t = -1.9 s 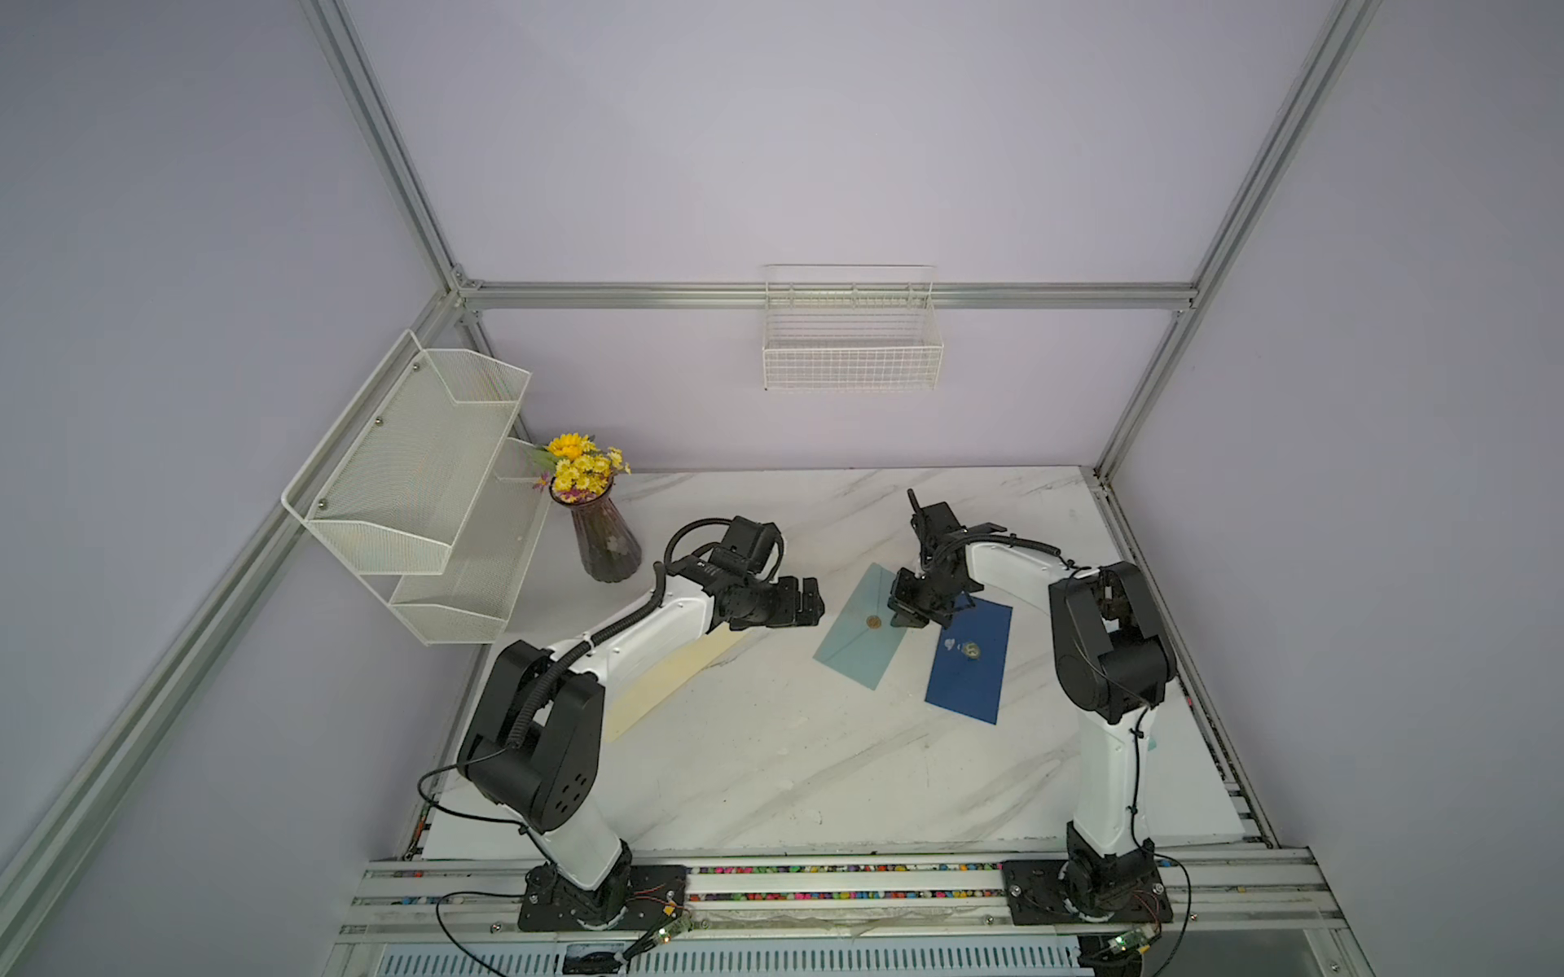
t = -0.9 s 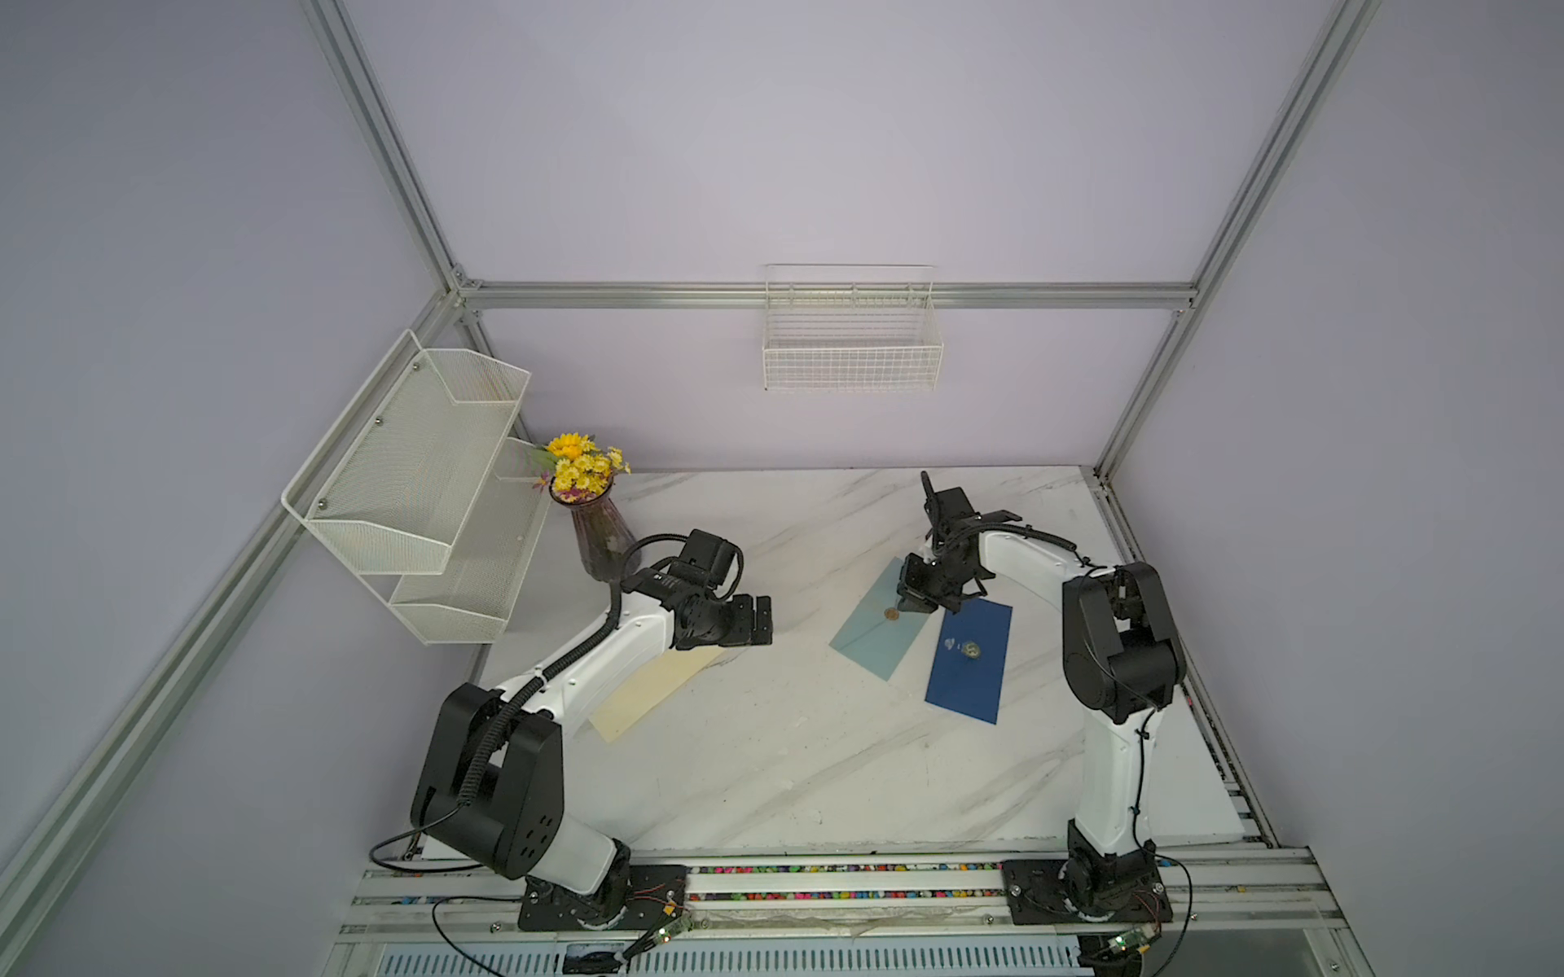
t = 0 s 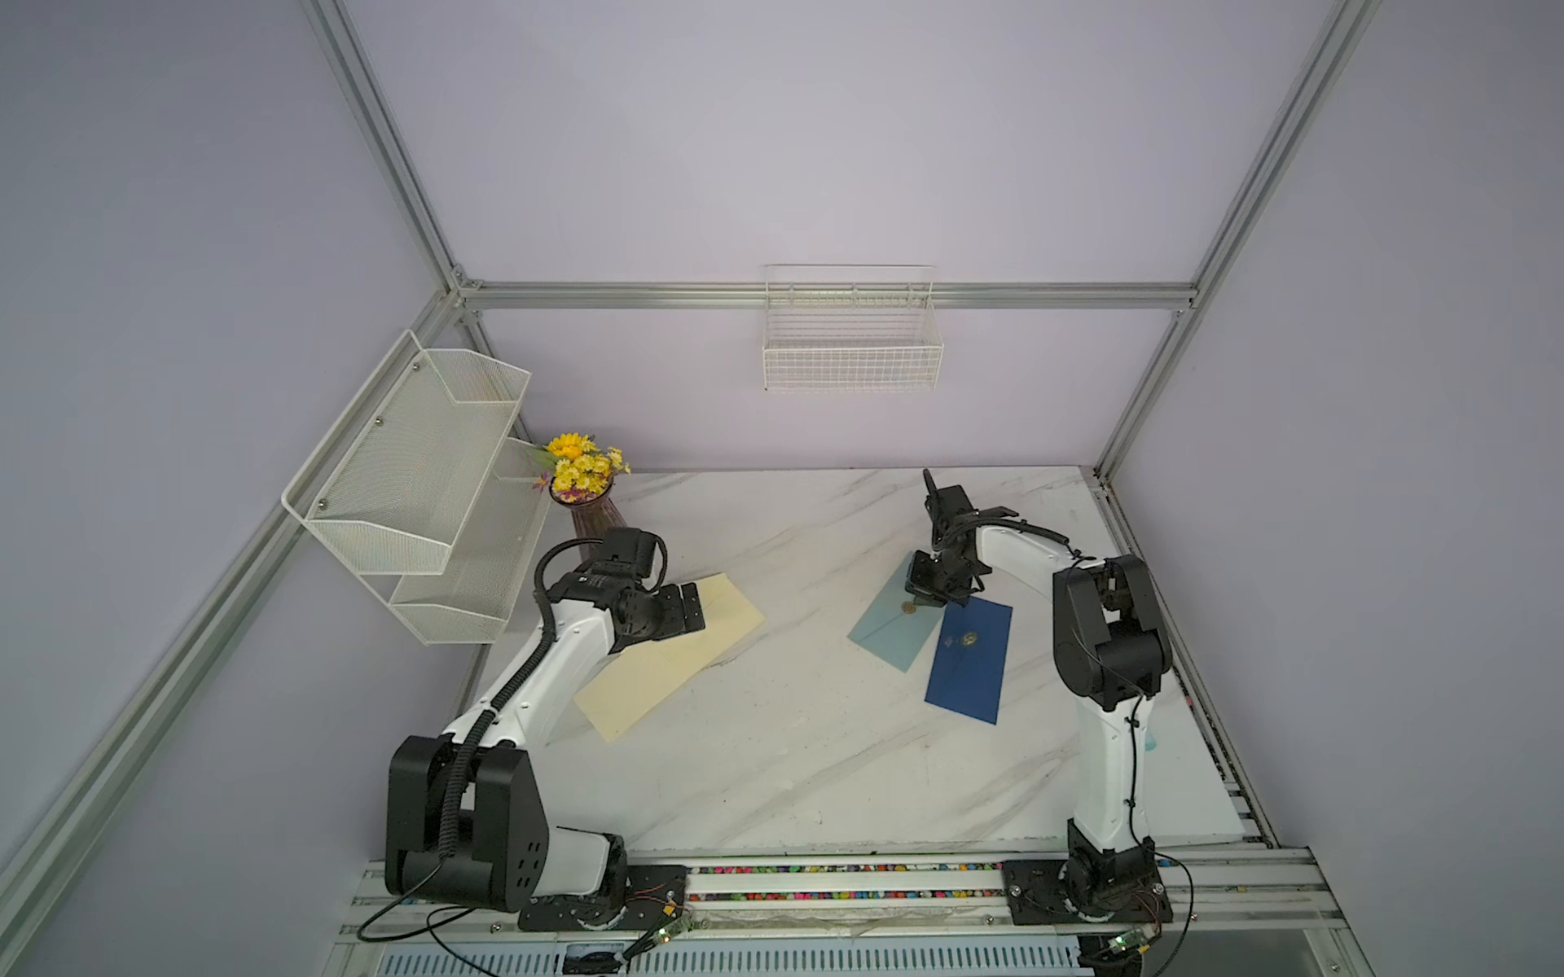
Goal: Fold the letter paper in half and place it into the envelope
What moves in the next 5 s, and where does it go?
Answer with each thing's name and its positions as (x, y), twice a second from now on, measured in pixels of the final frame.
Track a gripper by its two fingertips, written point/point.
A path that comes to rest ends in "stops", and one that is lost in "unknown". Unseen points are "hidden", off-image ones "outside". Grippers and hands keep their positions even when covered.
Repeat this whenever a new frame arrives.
cream letter paper: (670, 657) (670, 657) (675, 650) (711, 635) (758, 628) (755, 625) (755, 625) (755, 625) (747, 623) stops
cream envelope: (682, 628) (682, 628) (684, 625) (711, 618) (743, 611) (738, 608) stops
robot's left gripper: (638, 632)/(697, 616) (615, 680)/(674, 662) (629, 684)/(685, 664) (682, 677)/(737, 661) (760, 663)/(813, 652) (743, 627)/(798, 618) (736, 624)/(747, 621) (728, 653)/(733, 652) (724, 657)/(730, 656) (701, 660)/(740, 648) (705, 656)/(743, 644)
robot's right gripper: (916, 601)/(918, 601) (889, 580)/(935, 600) (878, 589)/(923, 616) (855, 591)/(900, 617) (847, 590)/(891, 618) (811, 609)/(856, 634) (784, 624)/(825, 645) (792, 643)/(793, 644) (781, 643)/(782, 644) (782, 643)/(783, 643) (766, 634)/(768, 635)

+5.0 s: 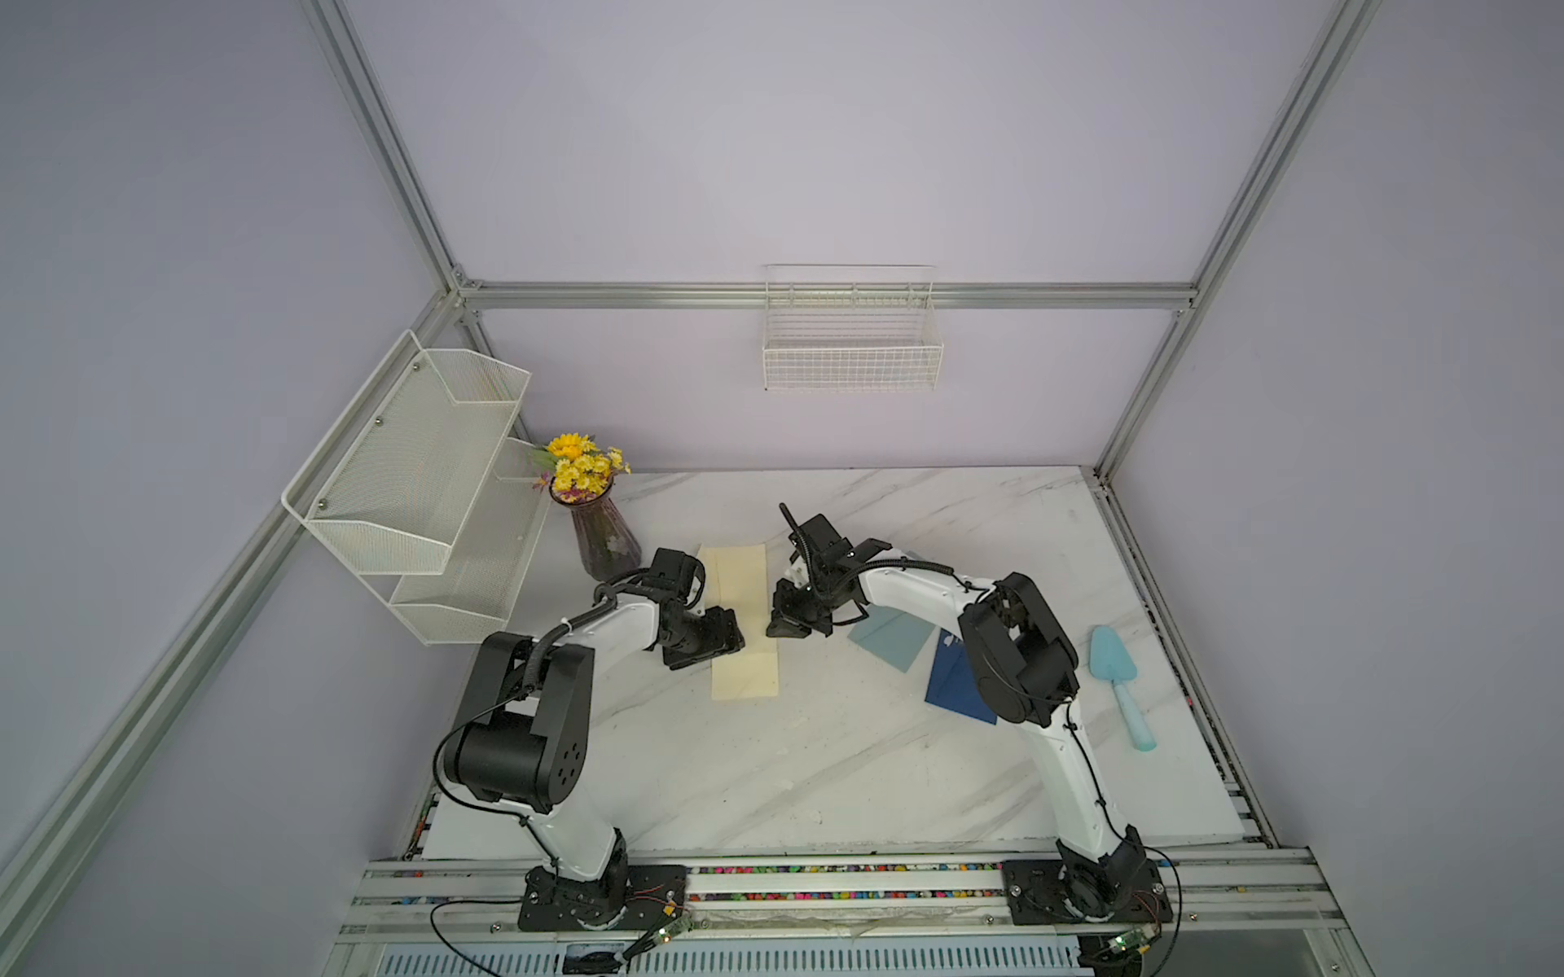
cream letter paper: (740, 620) (740, 620) (743, 625) (743, 625) (758, 627) (782, 629) (801, 633) (813, 640) (814, 632) (810, 621) (809, 611)
robot's left gripper: (705, 656)/(743, 644) (717, 656)/(753, 643) (739, 647)/(775, 636) (761, 641)/(765, 639) (773, 616)/(774, 616) (804, 625)/(804, 625) (813, 637)/(814, 636) (819, 631)/(820, 631) (816, 635)/(817, 635) (776, 646)/(815, 632) (768, 621)/(804, 597)
robot's right gripper: (766, 634)/(768, 635) (766, 641)/(767, 642) (765, 643)/(766, 643) (764, 643)/(764, 643) (814, 616)/(816, 616) (831, 620)/(841, 626) (820, 621)/(853, 645) (807, 606)/(835, 636) (814, 610)/(825, 624) (820, 605)/(820, 606) (819, 573)/(820, 574)

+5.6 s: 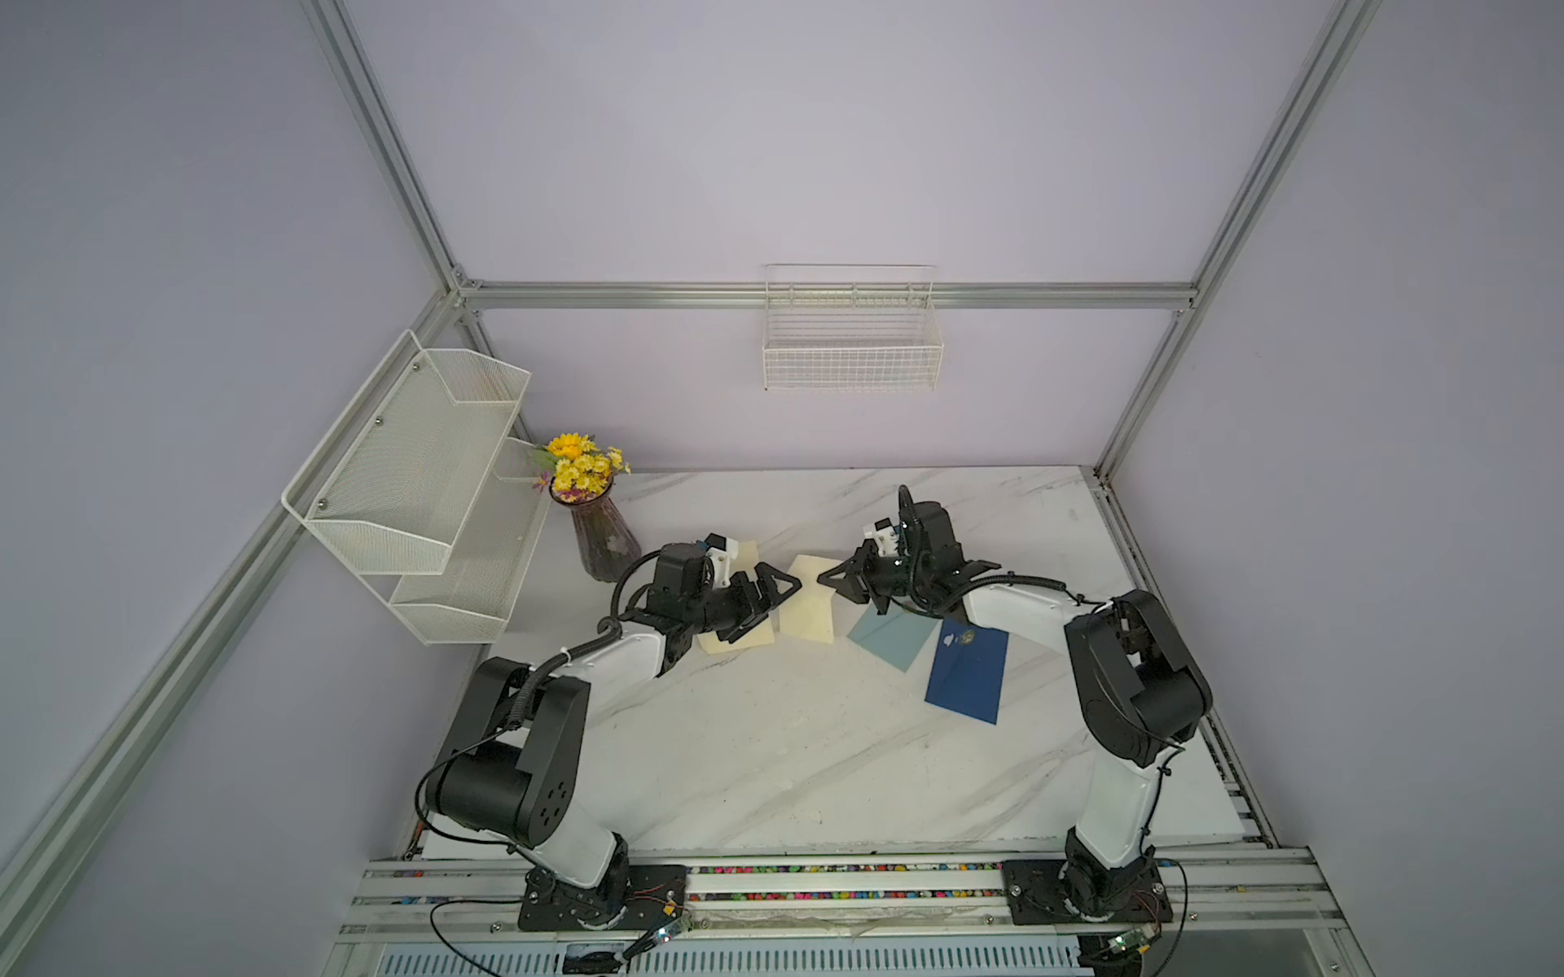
cream letter paper: (806, 598) (809, 574) (799, 545) (801, 552) (798, 553) (792, 550) stops
robot's left gripper: (768, 612)/(799, 584) (759, 609)/(789, 580) (771, 577)/(780, 541) (791, 559)/(791, 527) (797, 552)/(796, 533) (801, 549)/(801, 548) (803, 541)/(803, 541) (802, 544)/(802, 543) (799, 551)/(799, 551) (797, 559)/(797, 558) (796, 563)/(796, 563)
robot's right gripper: (819, 579)/(820, 580) (824, 556)/(824, 558) (820, 527)/(820, 529) (823, 530)/(823, 531) (824, 540)/(823, 541) (818, 523)/(819, 548) (795, 556)/(795, 562) (797, 558)/(798, 563) (802, 559)/(802, 561) (813, 555)/(813, 560) (812, 549)/(815, 566)

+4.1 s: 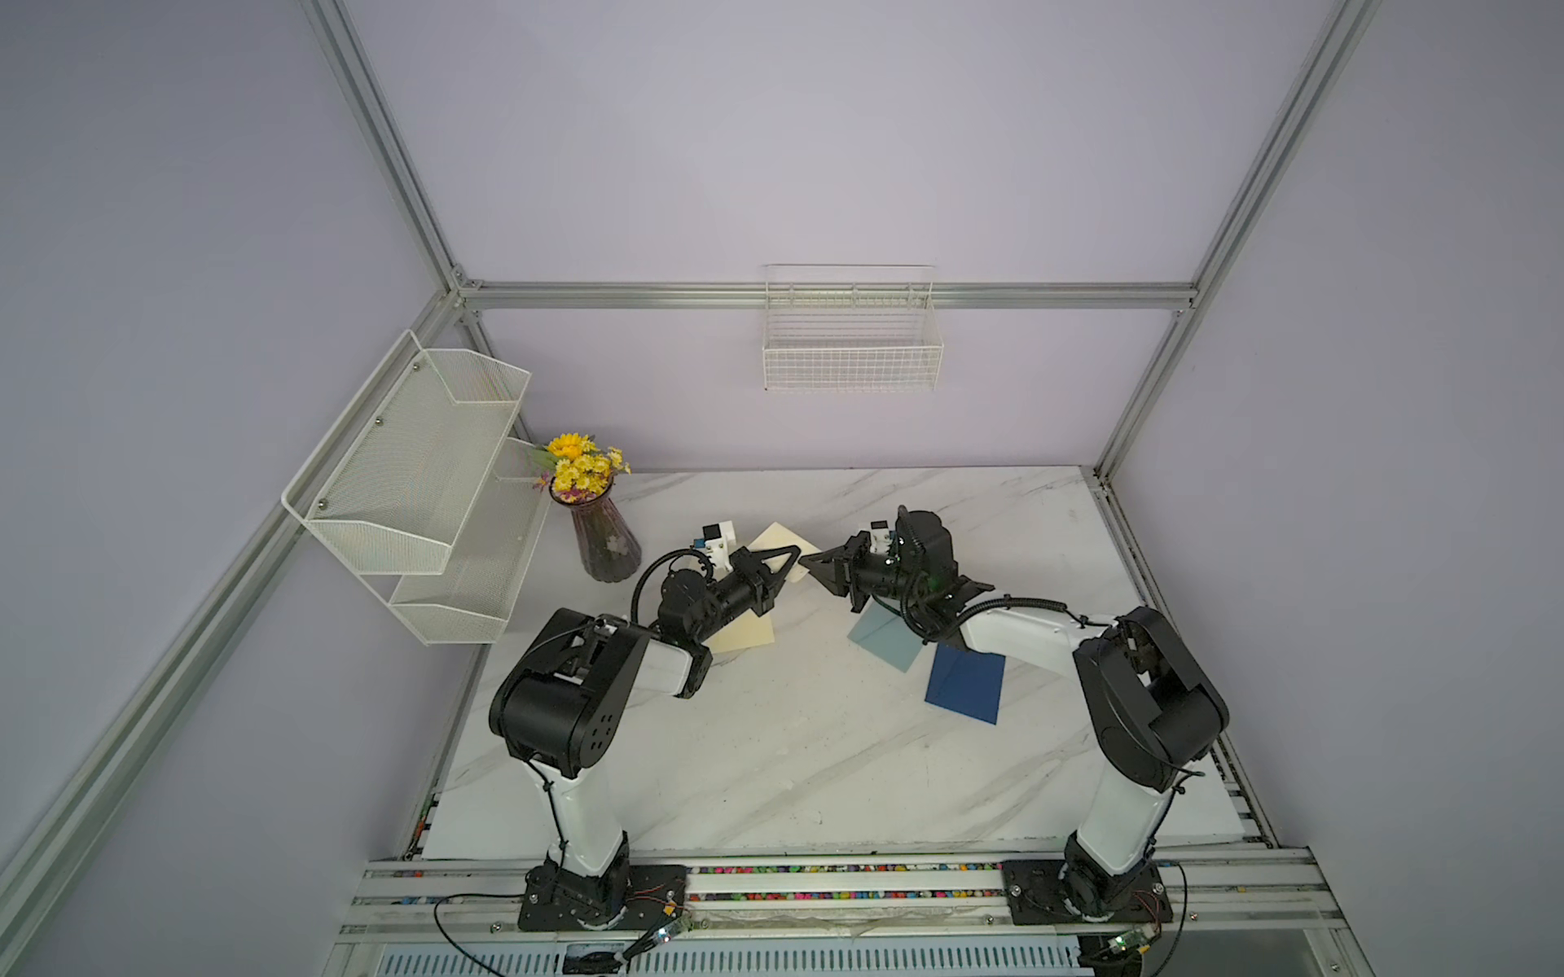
cream letter paper: (782, 559) (785, 559) (787, 561) (789, 571) (788, 576) (792, 578) (788, 587) (786, 590) (795, 591) (802, 603) (803, 609)
robot's left gripper: (799, 552)/(799, 551) (797, 560)/(797, 559) (795, 566)/(795, 566) (796, 569)/(796, 568) (796, 575)/(796, 575) (795, 584)/(795, 584) (794, 589)/(794, 588) (795, 589)/(795, 589) (807, 594)/(808, 593) (811, 603)/(812, 603) (812, 611)/(813, 609)
robot's right gripper: (802, 559)/(803, 562) (813, 557)/(813, 559) (814, 551)/(816, 563) (816, 555)/(818, 561) (825, 561)/(826, 563) (828, 550)/(831, 570) (831, 563)/(831, 565) (827, 532)/(849, 572) (819, 545)/(844, 581) (787, 579)/(812, 608) (789, 582)/(802, 598)

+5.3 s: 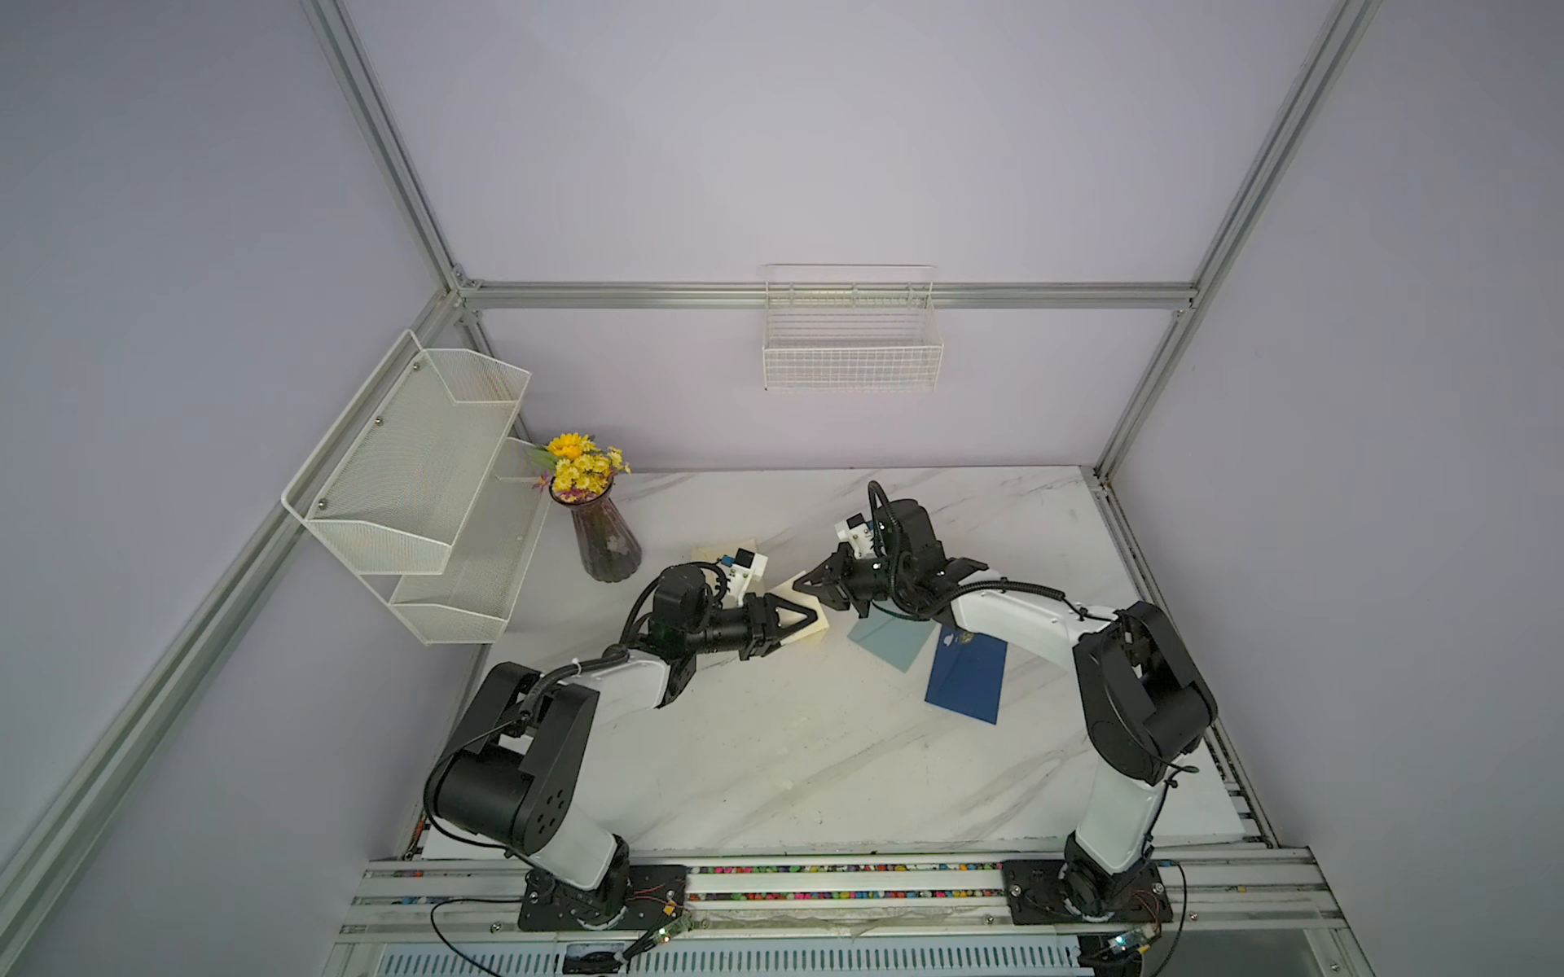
cream letter paper: (799, 611) (793, 614) (794, 618) (794, 616) (785, 575) (796, 581) (792, 588) (784, 600) (780, 598) (773, 585) (765, 570)
robot's left gripper: (808, 626)/(815, 616) (768, 624)/(784, 605) (769, 623)/(780, 607) (775, 605)/(775, 604) (759, 564)/(759, 564) (771, 577)/(772, 574) (766, 589)/(777, 563) (772, 574)/(775, 566) (777, 578)/(778, 577) (753, 562)/(753, 561) (734, 549)/(734, 548)
robot's right gripper: (793, 586)/(795, 589) (791, 584)/(792, 585) (789, 593)/(789, 594) (784, 579)/(804, 613) (792, 556)/(807, 597) (790, 568)/(793, 576) (780, 576)/(780, 577) (774, 589)/(775, 590) (773, 590)/(777, 596) (775, 558)/(787, 599) (764, 545)/(767, 584)

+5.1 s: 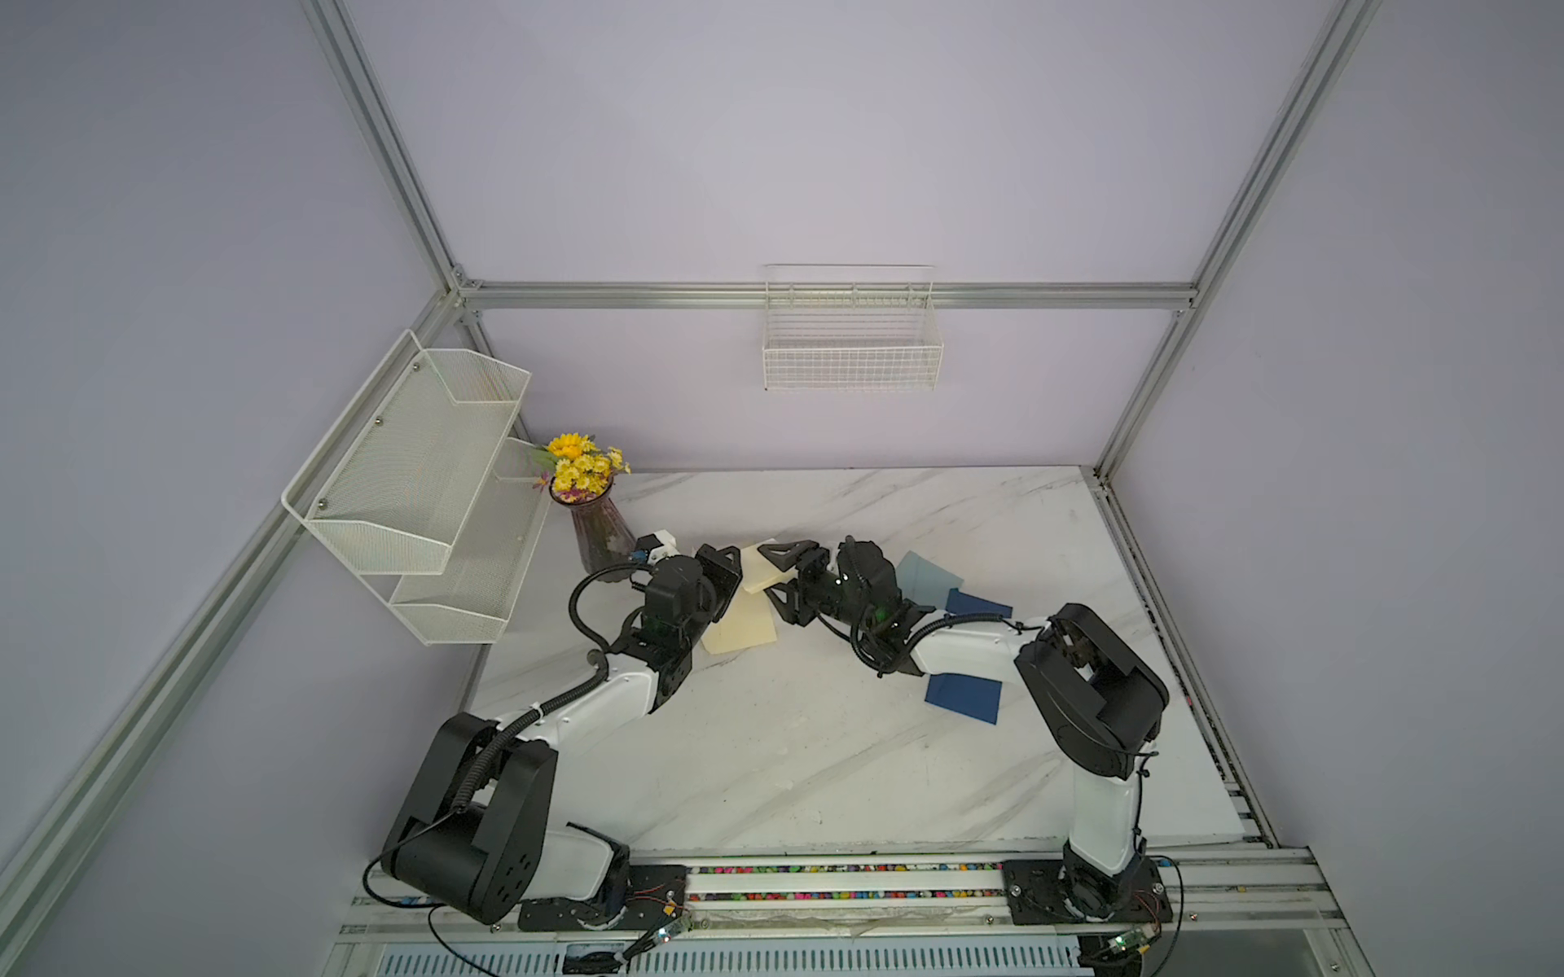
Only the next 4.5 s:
cream letter paper: (765, 569) (765, 572) (769, 574) (776, 579) (782, 582) (795, 573) (801, 574) (791, 573) (778, 574) (758, 598)
robot's left gripper: (736, 551)/(736, 550) (735, 562)/(736, 561) (733, 562)/(734, 561) (711, 595)/(756, 561) (655, 611)/(713, 590) (672, 605)/(708, 594) (696, 602)/(697, 601) (689, 576)/(691, 576) (712, 584)/(713, 584) (734, 594)/(735, 594)
robot's right gripper: (761, 548)/(763, 582) (760, 563)/(760, 567) (753, 571)/(753, 573) (767, 573)/(768, 574) (762, 587)/(763, 589) (791, 576)/(791, 577) (798, 578)/(799, 579) (802, 588)/(803, 589) (765, 580)/(766, 581) (751, 614)/(753, 614)

